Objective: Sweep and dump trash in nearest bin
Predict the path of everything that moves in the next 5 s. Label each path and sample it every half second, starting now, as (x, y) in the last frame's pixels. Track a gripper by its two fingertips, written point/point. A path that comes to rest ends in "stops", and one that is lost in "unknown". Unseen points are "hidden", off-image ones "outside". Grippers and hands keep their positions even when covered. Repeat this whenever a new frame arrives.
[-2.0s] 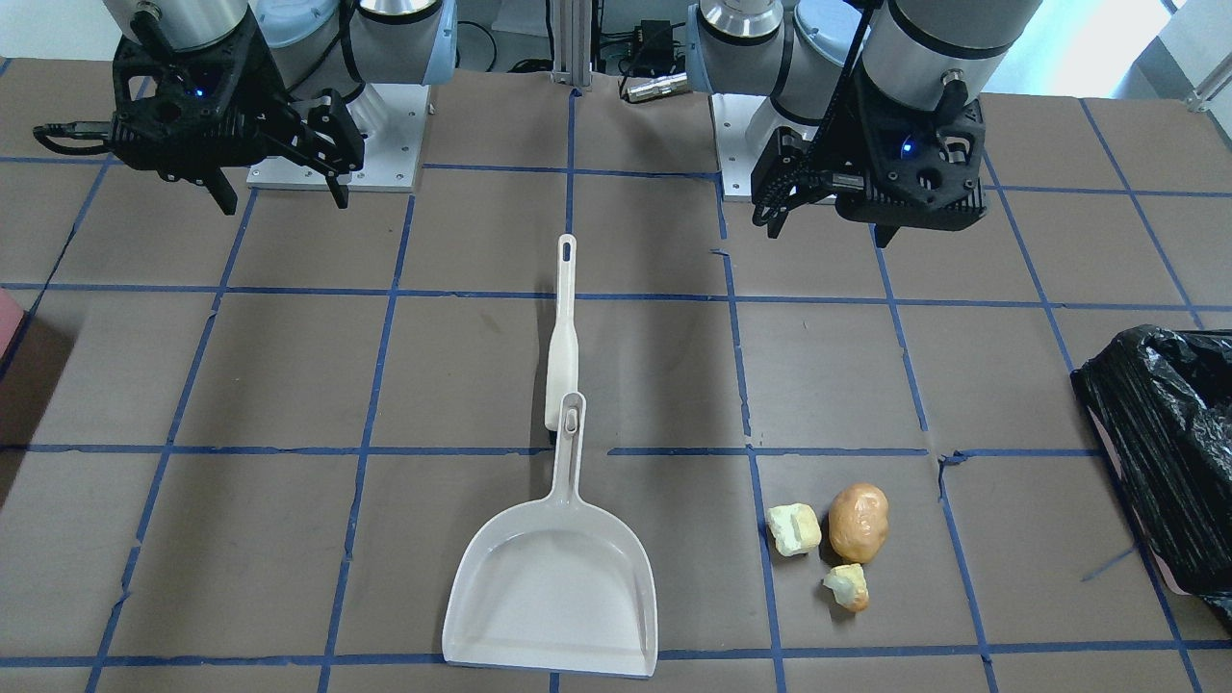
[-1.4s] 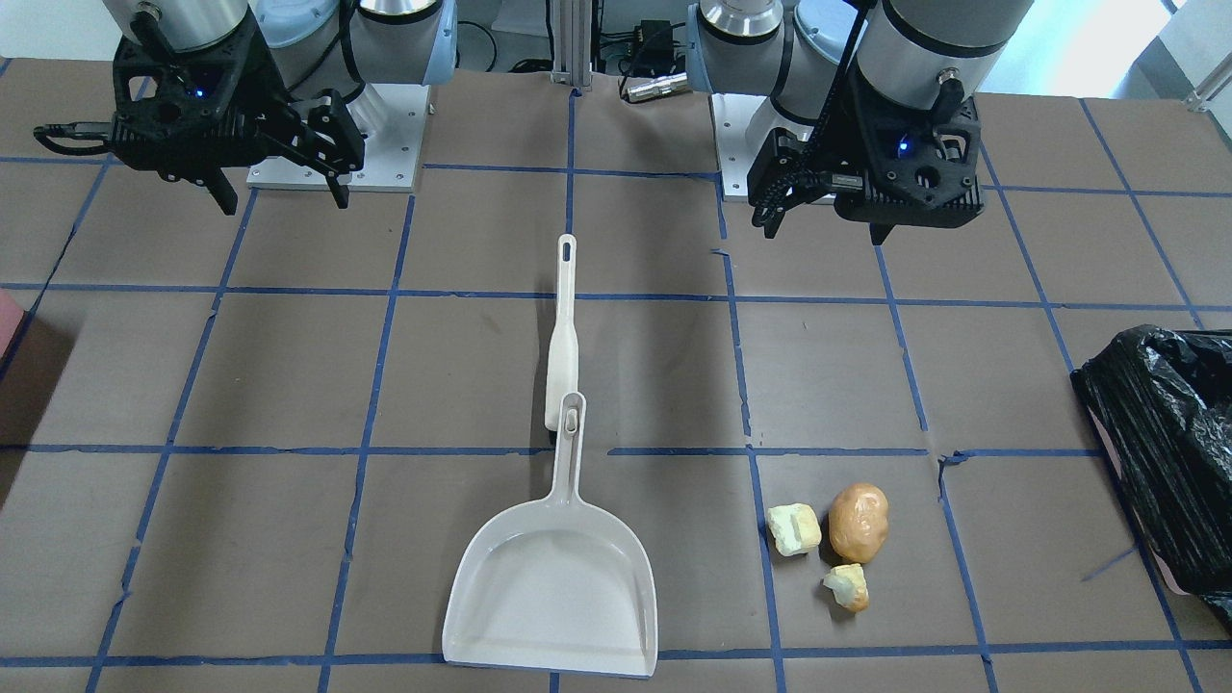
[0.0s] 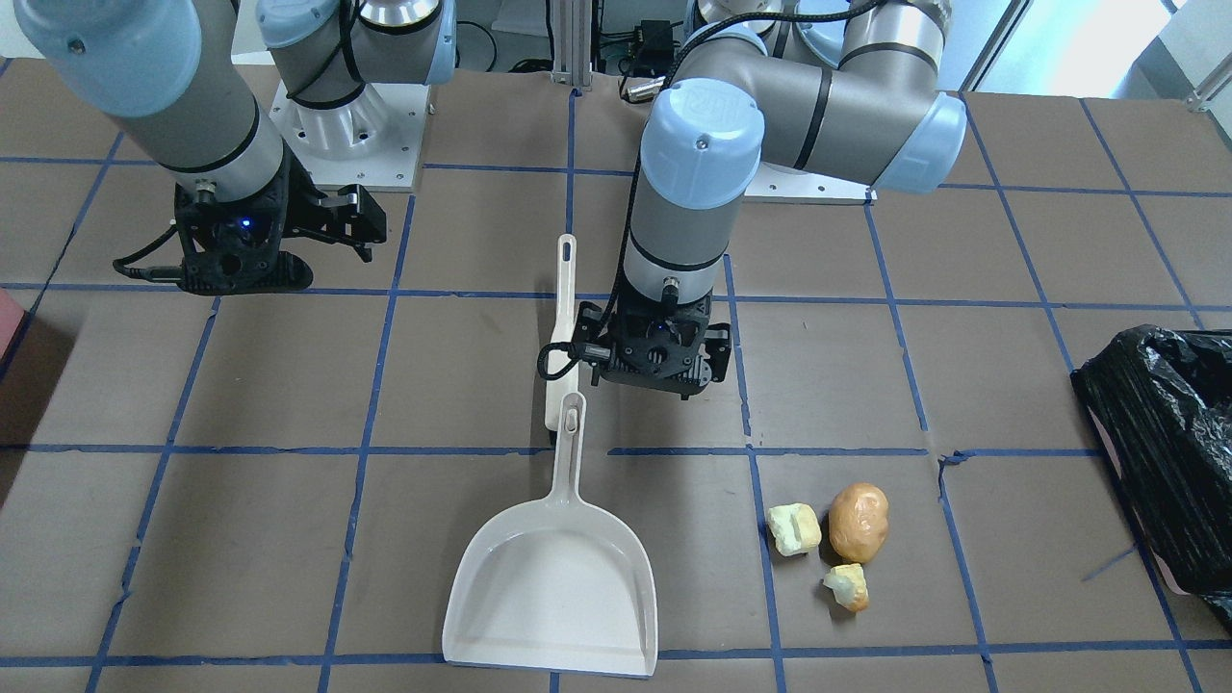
white plastic dustpan: (552, 570) (552, 570) (552, 570) (552, 570) (552, 570) (563, 582) (577, 598) (592, 614) (669, 601) (781, 572) (869, 544)
white hand brush: (562, 339) (562, 339) (562, 339) (562, 339) (562, 339) (562, 339) (562, 339) (562, 339) (565, 345) (569, 356) (590, 366)
robot's left gripper: (680, 390)/(599, 377) (638, 426)/(560, 409) (609, 439)/(536, 421) (605, 437)/(538, 420) (594, 435)/(536, 419) (588, 435)/(542, 423) (577, 441)/(551, 434) (605, 472)/(577, 465) (723, 482)/(692, 472) (846, 455)/(816, 441) (963, 405)/(936, 387)
robot's right gripper: (364, 256)/(272, 262) (378, 245)/(294, 248) (438, 220)/(365, 221) (510, 203)/(438, 200) (548, 225)/(479, 226) (572, 255)/(509, 257) (593, 283)/(533, 286) (593, 286)/(541, 289) (588, 289)/(549, 291) (577, 292)/(559, 293) (578, 305)/(559, 306)

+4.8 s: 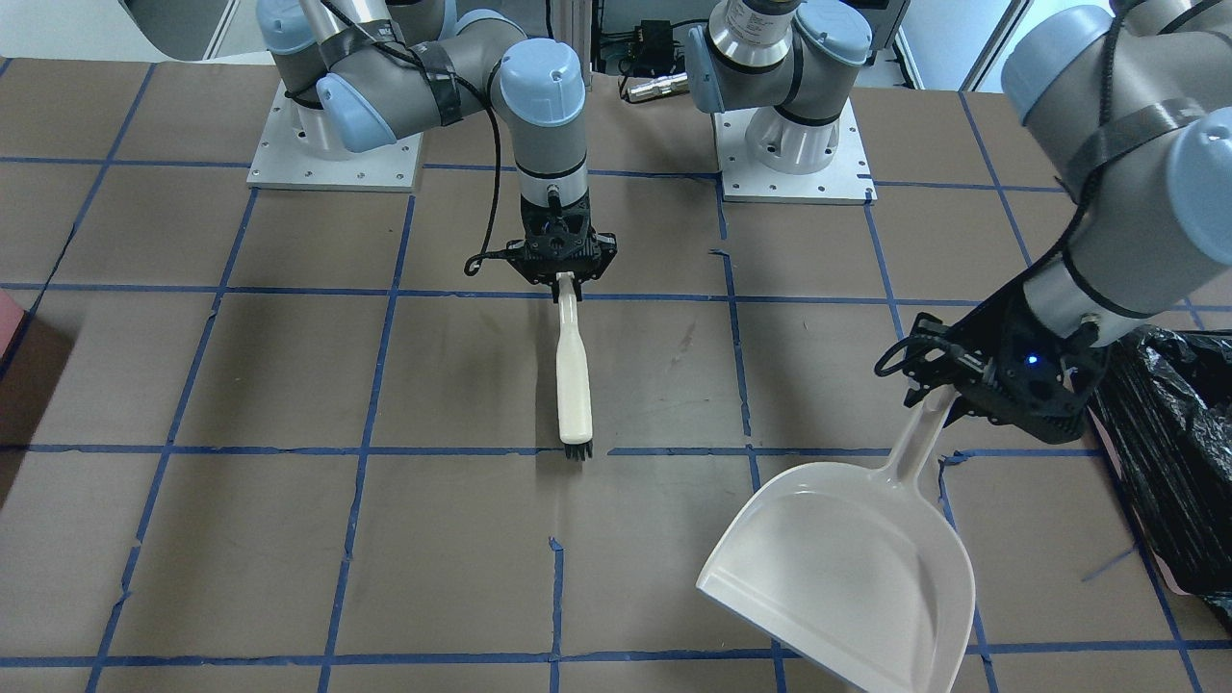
white plastic dustpan: (851, 554) (899, 528) (947, 501) (996, 475) (1002, 482) (999, 493) (977, 503) (955, 513) stops
white hand brush: (572, 362) (621, 374) (671, 385) (720, 397) (749, 420) (772, 443) (785, 463) (798, 484) (828, 498) (861, 511) (862, 488)
brown potato: hidden hidden hidden (859, 522) (859, 522) (859, 522) (859, 522) (859, 522) (885, 525) (913, 529) (918, 512)
squarish pale yellow chunk: hidden hidden hidden (793, 527) (793, 527) (795, 529) (806, 539) (817, 548) (854, 567) (893, 586) (911, 577)
small irregular bread piece: hidden hidden hidden (847, 587) (847, 587) (847, 587) (847, 587) (847, 587) (875, 607) (905, 628) (892, 632)
robot's left gripper: (923, 423)/(894, 407) (1019, 376)/(994, 356) (1100, 368)/(1076, 347) (1140, 419)/(1121, 394) (1160, 429)/(1146, 403) (1146, 471)/(1134, 444) (1100, 487)/(1088, 460) stops
robot's right gripper: (576, 299)/(558, 300) (594, 315)/(574, 312) (687, 335)/(668, 326) (772, 338)/(754, 328) (814, 366)/(797, 355) (822, 385)/(805, 375) (829, 399)/(811, 390) (837, 413)/(817, 405) (845, 427)/(824, 423) (850, 432)/(830, 435) (871, 399)/(853, 406)

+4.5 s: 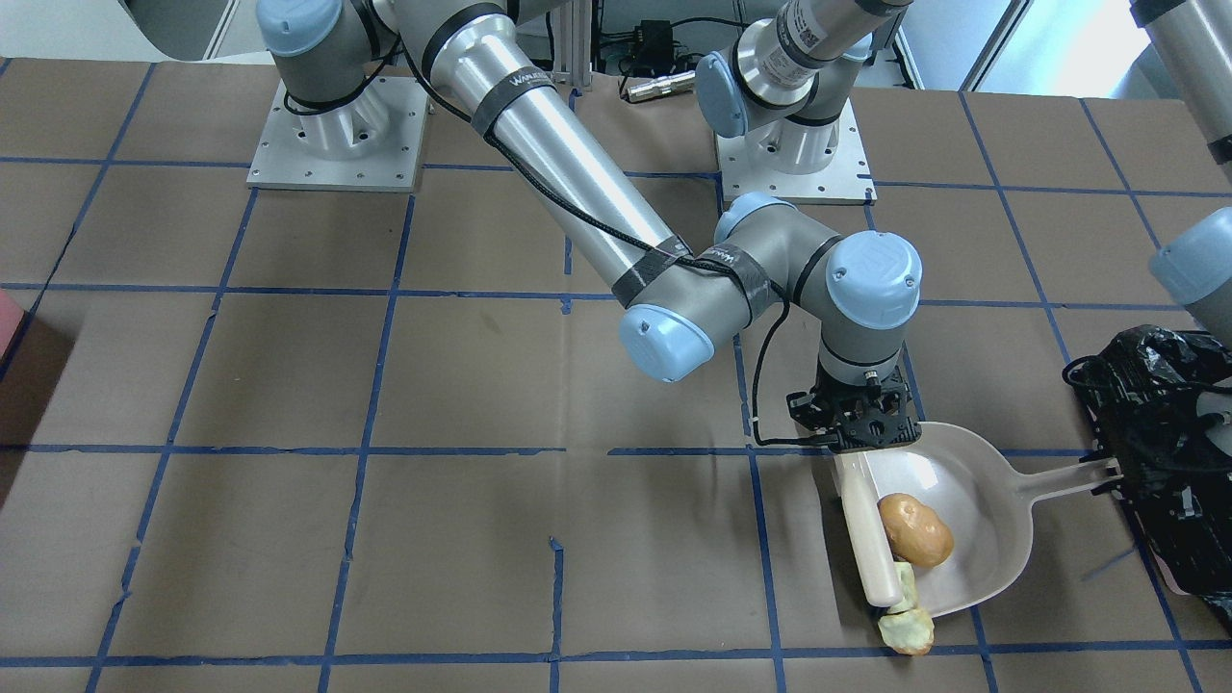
white plastic dustpan: (953, 514) (949, 515) (945, 516) (942, 518) (946, 525) (950, 539) (954, 555) (958, 571) stops
white hand brush: (862, 512) (862, 486) (861, 460) (861, 434) (827, 433) (813, 475) (806, 531) (799, 587) (844, 550) (892, 505) (812, 489)
brown potato: (914, 529) (919, 511) (923, 492) (927, 474) (923, 479) (921, 491) (919, 505) (917, 519) (921, 516) stops
squarish pale yellow chunk: (895, 587) (912, 576) (930, 565) (947, 554) (955, 560) (961, 573) (966, 587) (972, 601) (979, 596) (987, 589) (991, 588)
small irregular bread piece: (907, 629) (891, 633) (876, 636) (860, 639) (857, 642) (859, 643) (861, 643) (864, 643) (901, 612) (941, 578) (937, 576)
robot's left gripper: (1093, 490)/(1082, 464) (1094, 491)/(1083, 464) (1084, 493)/(1073, 467) (1078, 496)/(1067, 469) (1078, 501)/(1066, 475) (1088, 508)/(1075, 481) (1096, 523)/(1080, 497) (1083, 533)/(1068, 507) (1081, 532)/(1065, 506) stops
robot's right gripper: (850, 432)/(830, 434) (873, 396)/(855, 403) (873, 371)/(855, 377) (841, 362)/(823, 367) (808, 363)/(789, 367) (767, 391)/(748, 394) (734, 480)/(714, 485) (760, 510)/(741, 517) (795, 477)/(779, 487) (832, 437)/(817, 450) (801, 460)/(785, 472)

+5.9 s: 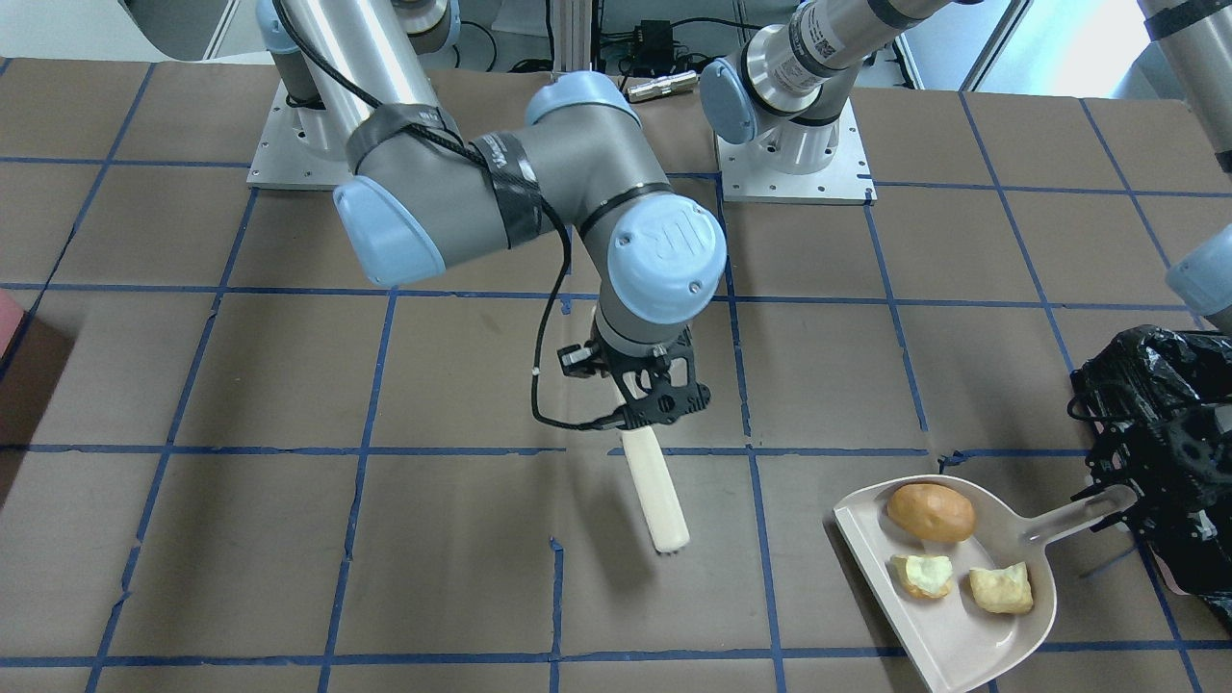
white plastic dustpan: (962, 572) (1024, 538) (1096, 481) (1177, 408) (1230, 350) (1230, 332) (1230, 338) (1230, 344) hidden hidden hidden
white hand brush: (645, 462) (581, 370) (561, 334) (572, 339) (579, 343) (579, 342) (576, 342) stops
brown potato: (930, 512) (984, 474) (1063, 425) (1159, 369) (1224, 331) hidden hidden (1197, 389) (1183, 384) (1160, 376) (1160, 383)
squarish pale yellow chunk: (999, 587) (1066, 549) hidden hidden hidden hidden hidden hidden hidden hidden hidden
small irregular bread piece: (924, 576) (985, 540) hidden hidden hidden hidden hidden hidden hidden hidden hidden
robot's left gripper: (1082, 529)/(1066, 504) (1138, 488)/(1118, 463) (1221, 426)/(1196, 402) outside outside outside outside outside outside outside outside
robot's right gripper: (630, 369)/(609, 375) (575, 274)/(554, 275) (563, 248)/(543, 248) (581, 272)/(563, 272) (588, 277)/(570, 277) (589, 278)/(571, 278) (585, 280)/(567, 280) (593, 284)/(556, 283) (605, 292)/(541, 291) (568, 310)/(493, 311) (443, 321)/(352, 328)

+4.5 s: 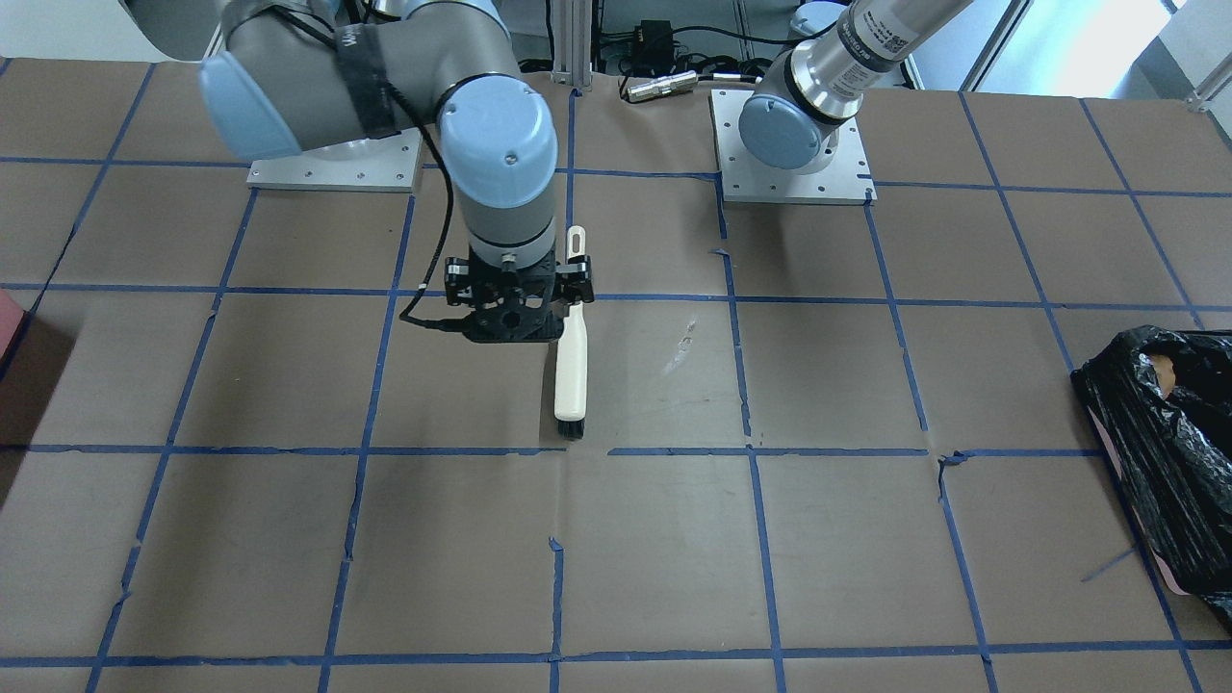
white plastic dustpan: hidden hidden hidden (1132, 481) (1059, 500) (938, 532) (817, 564) (724, 608) (649, 632) (590, 635) (571, 618)
robot's left gripper: outside outside outside outside (1160, 455)/(1137, 427) (1010, 482)/(989, 455) (907, 486)/(881, 462) (817, 489)/(789, 472) (704, 500)/(675, 491) (621, 495)/(593, 490) (594, 476)/(567, 472)
robot's right gripper: (562, 312)/(486, 313) (436, 320)/(344, 327) (393, 247)/(290, 259) (392, 239)/(291, 252) (392, 237)/(292, 250) (396, 234)/(295, 247) stops

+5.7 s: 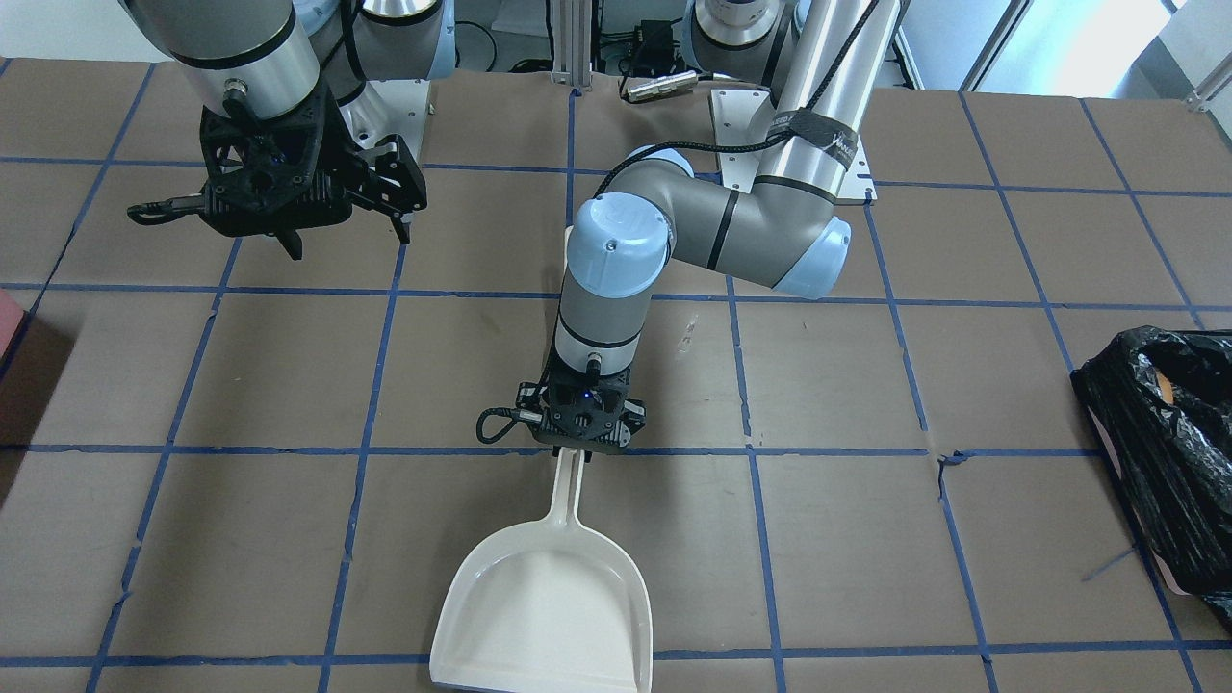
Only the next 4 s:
robot's left gripper: (581, 455)/(555, 450) (579, 437)/(552, 432) (587, 435)/(547, 427) (668, 454)/(592, 441) (803, 385)/(720, 375) (874, 264)/(777, 254) (874, 233)/(778, 223) (890, 230)/(793, 225) (893, 231)/(795, 229)

